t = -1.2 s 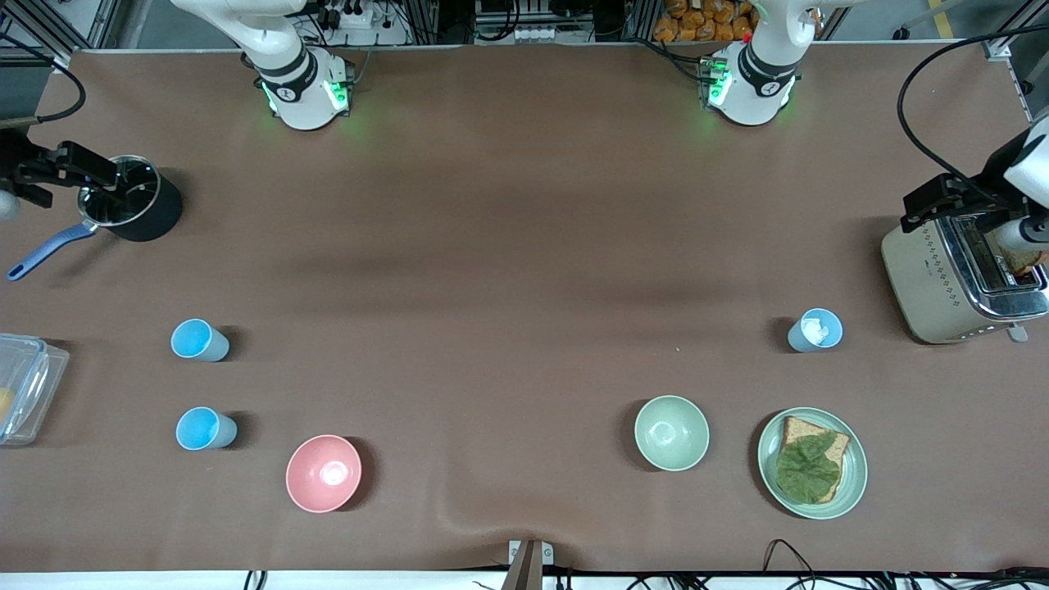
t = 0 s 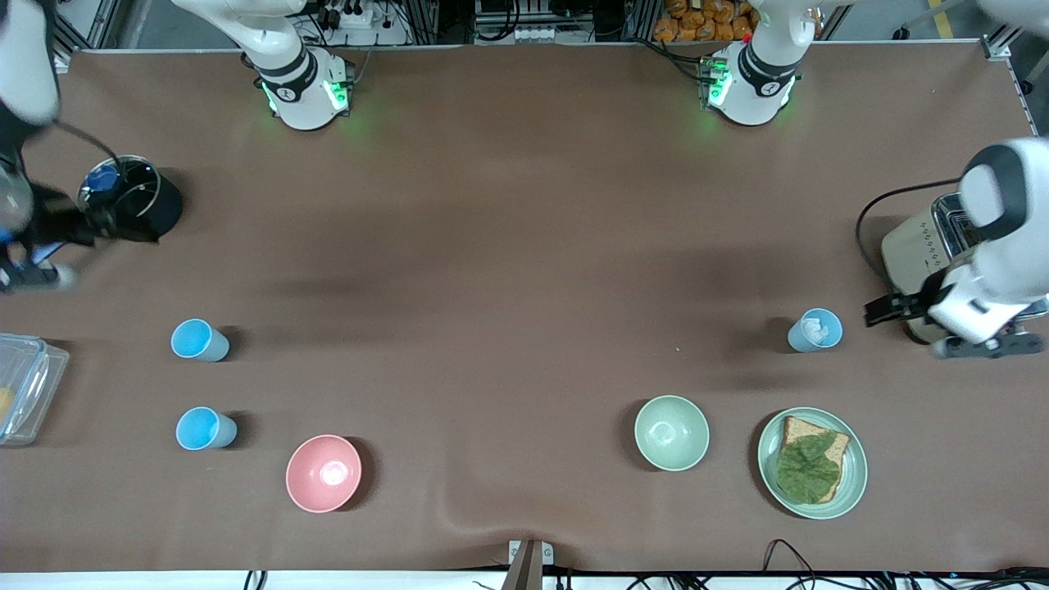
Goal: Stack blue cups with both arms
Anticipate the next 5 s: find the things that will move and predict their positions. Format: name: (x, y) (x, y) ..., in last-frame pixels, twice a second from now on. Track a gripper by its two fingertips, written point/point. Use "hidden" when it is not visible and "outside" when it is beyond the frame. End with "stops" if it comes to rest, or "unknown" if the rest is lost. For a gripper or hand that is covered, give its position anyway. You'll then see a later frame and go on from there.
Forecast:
bright blue cup: (198, 341) (198, 341) (198, 341) (198, 341) (198, 343) (204, 343) (238, 333) (289, 321) (358, 312) (430, 295) (483, 272)
pale blue cup: (815, 331) (815, 331) (815, 331) (812, 330) (752, 313) (610, 283) hidden hidden (500, 272) stops
left gripper: (59, 277)/(23, 277) (120, 313)/(90, 313) (181, 349)/(157, 349) (191, 347)/(175, 349) (188, 348)/(177, 349) (193, 348)/(184, 350) (228, 339)/(218, 344) (287, 328)/(278, 333) (369, 313)/(360, 319) (449, 293)/(441, 300) (501, 271)/(493, 276)
right gripper: (941, 341)/(987, 339) (887, 338)/(924, 338) (834, 335)/(862, 336) (827, 332)/(840, 334) (770, 317)/(781, 320) (623, 290)/(634, 293) (530, 278)/(540, 280) (513, 279)/(525, 281) (555, 282)/(582, 282) (697, 294)/(737, 288) (874, 284)/(917, 276)

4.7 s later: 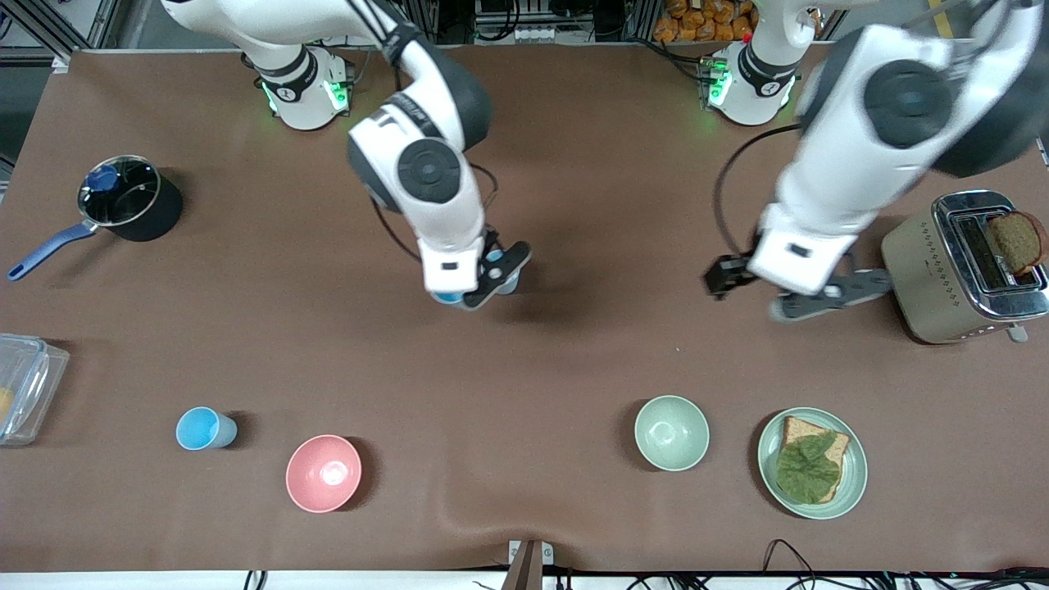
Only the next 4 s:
bright blue cup: (456, 285) (494, 266) stops
left gripper: (475, 285)/(467, 292) (512, 265)/(503, 269) (513, 258)/(505, 262) (513, 260)/(505, 265) (518, 259)/(504, 269) (452, 277)/(426, 290) (319, 265)/(289, 276) (170, 240)/(140, 248) (79, 225)/(49, 231)
right gripper: (777, 302)/(819, 292) (911, 276)/(954, 269) (911, 265)/(953, 257) (941, 248)/(982, 241) (960, 234)/(1000, 228) (982, 230)/(1020, 223) (981, 224)/(1019, 218) (971, 216)/(1010, 211) (965, 211)/(1005, 206)

